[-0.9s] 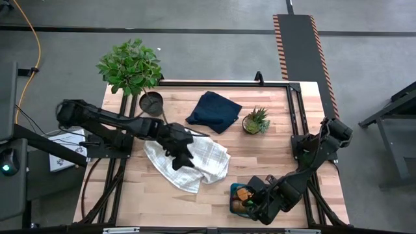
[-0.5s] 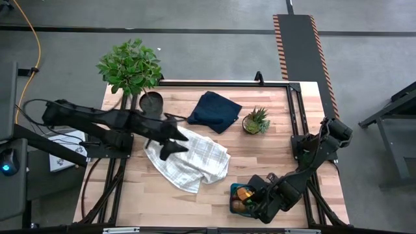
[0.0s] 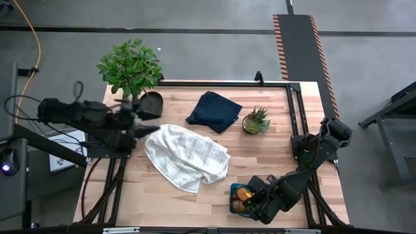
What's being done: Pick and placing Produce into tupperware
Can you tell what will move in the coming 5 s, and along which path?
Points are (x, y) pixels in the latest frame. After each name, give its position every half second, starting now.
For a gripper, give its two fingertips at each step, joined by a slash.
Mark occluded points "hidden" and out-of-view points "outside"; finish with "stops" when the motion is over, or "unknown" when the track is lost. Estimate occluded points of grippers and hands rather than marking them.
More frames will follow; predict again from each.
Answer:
robot's left gripper: (162, 117)/(162, 127) (143, 106)/(142, 116) (149, 115)/(147, 123) (154, 121)/(150, 130) (154, 128)/(148, 138) (157, 138)/(150, 147) (160, 139)/(155, 147) (163, 142)/(158, 150) stops
robot's right gripper: (252, 200)/(255, 196) (252, 199)/(255, 195) (247, 161)/(249, 158) (269, 122)/(270, 120) (281, 106)/(281, 105) (296, 87)/(296, 86) (300, 83)/(300, 82) (315, 95)/(312, 91) (310, 123)/(305, 118) (312, 147)/(306, 142) (296, 150)/(291, 145)

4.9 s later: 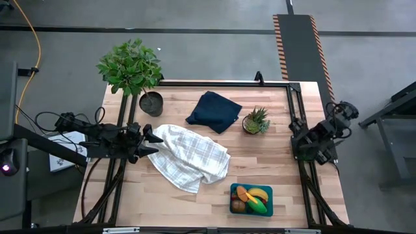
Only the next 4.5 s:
robot's right gripper: (299, 147)/(294, 141) (294, 160)/(288, 156) (285, 160)/(281, 156) (268, 150)/(265, 145) (263, 146)/(261, 141) stops

